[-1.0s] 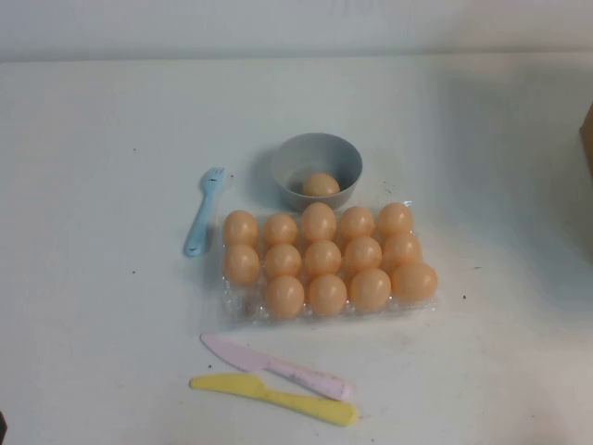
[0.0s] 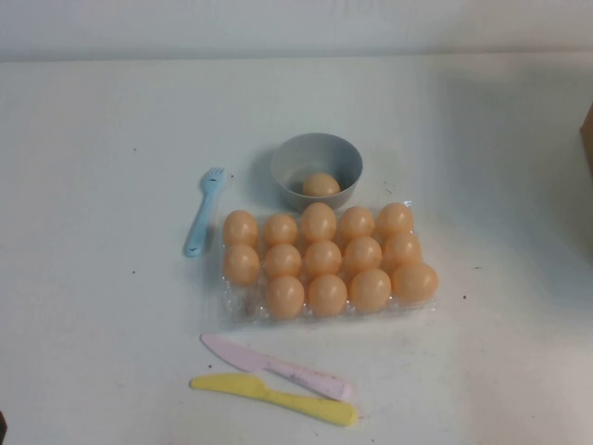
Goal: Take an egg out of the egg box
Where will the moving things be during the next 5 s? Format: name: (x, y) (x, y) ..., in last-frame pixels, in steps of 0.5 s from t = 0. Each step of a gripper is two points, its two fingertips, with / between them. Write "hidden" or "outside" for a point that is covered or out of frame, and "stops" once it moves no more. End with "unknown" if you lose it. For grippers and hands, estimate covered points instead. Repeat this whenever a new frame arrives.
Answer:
brown egg: (414, 282) (414, 282) (414, 282) (414, 282) (414, 282) (414, 282) (414, 282) (414, 276) (397, 243) (355, 183) (324, 142)
robot's right gripper: outside outside (589, 210)/(589, 210) (505, 219)/(505, 219) (433, 274)/(462, 246) (408, 276)/(436, 241) (403, 295)/(429, 264) (405, 295)/(424, 273) (409, 254)/(429, 232) (350, 130)/(376, 113) (307, 144)/(334, 130)

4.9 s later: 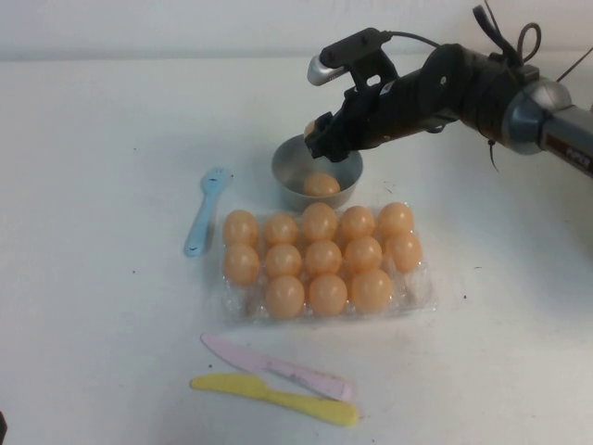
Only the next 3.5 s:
brown egg: (322, 135) (333, 167) stops
robot's right gripper: (313, 144)/(338, 132) (292, 133)/(321, 119) (320, 45)/(320, 45) (432, 30)/(432, 30) (590, 224)/(590, 224) outside outside outside

